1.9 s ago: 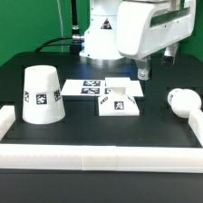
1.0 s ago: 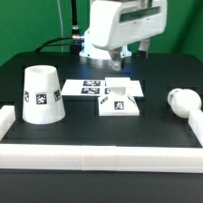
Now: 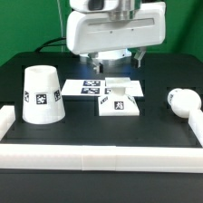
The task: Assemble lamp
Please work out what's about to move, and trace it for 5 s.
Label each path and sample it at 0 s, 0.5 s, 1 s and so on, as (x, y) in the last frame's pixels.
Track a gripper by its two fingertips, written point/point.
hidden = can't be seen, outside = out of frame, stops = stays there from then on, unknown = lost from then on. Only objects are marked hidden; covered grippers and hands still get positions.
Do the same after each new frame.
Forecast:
white lamp base: (119, 99) (119, 99) (119, 99) (118, 99) (117, 99) (125, 105) (142, 117) (165, 130) (178, 137) (181, 139) (180, 138)
white light bulb: (184, 102) (184, 102) (184, 102) (184, 102) (184, 102) (184, 102) (184, 102) (184, 102) (183, 102) (177, 102) (166, 102)
gripper: (99, 72)/(131, 68) (100, 72)/(133, 70) (100, 91)/(132, 88) (103, 90)/(130, 88) (104, 90)/(129, 88) (109, 93)/(134, 91) (131, 108)/(159, 104) (152, 121)/(184, 118) (168, 128)/(201, 126) (164, 128)/outside (157, 105)/(196, 102)

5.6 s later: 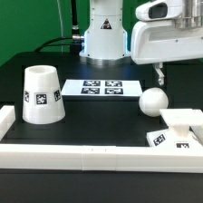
white light bulb: (154, 102) (142, 100) (132, 98) (124, 96) (118, 94) (109, 90) (104, 87) (98, 83) (97, 82) (96, 80) (96, 79)
gripper: (168, 84)/outside (143, 81)/(178, 78) (137, 82)/(171, 78) (116, 81)/(150, 79) (116, 79)/(150, 78) (92, 76)/(124, 75) (93, 76)/(124, 76) (92, 74)/(120, 76) (93, 74)/(121, 76) (93, 75)/(121, 77) (92, 71)/(120, 73)

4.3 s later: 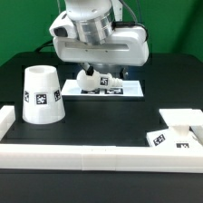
gripper: (93, 75)/(121, 76) (93, 74)/(121, 76) (88, 64)/(114, 66) (88, 64)/(114, 66) (83, 62)/(105, 67) (81, 62)/(102, 68) (77, 59)/(97, 66) (74, 59)/(89, 67) (75, 59)/(90, 67) (77, 60)/(90, 67) (78, 60)/(89, 68)

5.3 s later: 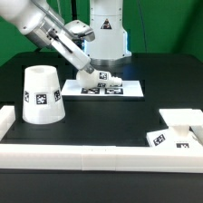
white light bulb: (96, 78) (96, 78) (96, 78) (96, 78) (97, 78) (111, 69) (122, 67) (128, 63) (132, 62) (144, 63) (156, 65)
gripper: (80, 62)/(90, 70) (81, 64)/(91, 73) (83, 69)/(93, 78) (85, 72)/(93, 80) (86, 72)/(95, 80) (100, 61)/(111, 70) (108, 61)/(119, 72) (113, 57)/(127, 66) (117, 54)/(134, 63) (124, 55)/(147, 62) (139, 58)/(165, 63)

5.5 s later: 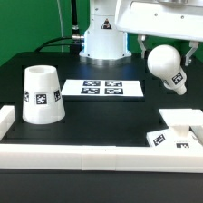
white light bulb: (167, 67) (165, 66) (167, 61) (170, 60) (185, 62) (189, 65) (185, 65) (181, 64) (179, 62) (181, 66) (188, 72)
gripper: (151, 59)/(181, 64) (148, 58)/(179, 63) (151, 51)/(183, 57) (157, 49)/(188, 53) (170, 55)/(201, 56) (170, 53)/(199, 55) (165, 54)/(192, 57) (162, 49)/(188, 54) (163, 44)/(188, 54) (164, 46)/(189, 56) (178, 56)/(201, 64)

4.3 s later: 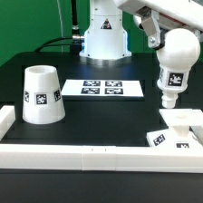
white light bulb: (177, 64) (187, 69) (190, 76) (187, 86) (185, 87) (182, 87) (180, 88) stops
gripper: (162, 46)/(187, 56) (174, 52)/(198, 60) (177, 60)/(200, 68) (174, 69)/(196, 75) (175, 68)/(197, 76) (172, 62)/(199, 72) (172, 41)/(199, 51) (169, 55)/(196, 61) (162, 53)/(192, 54) (156, 58)/(183, 56) (153, 60)/(182, 56)

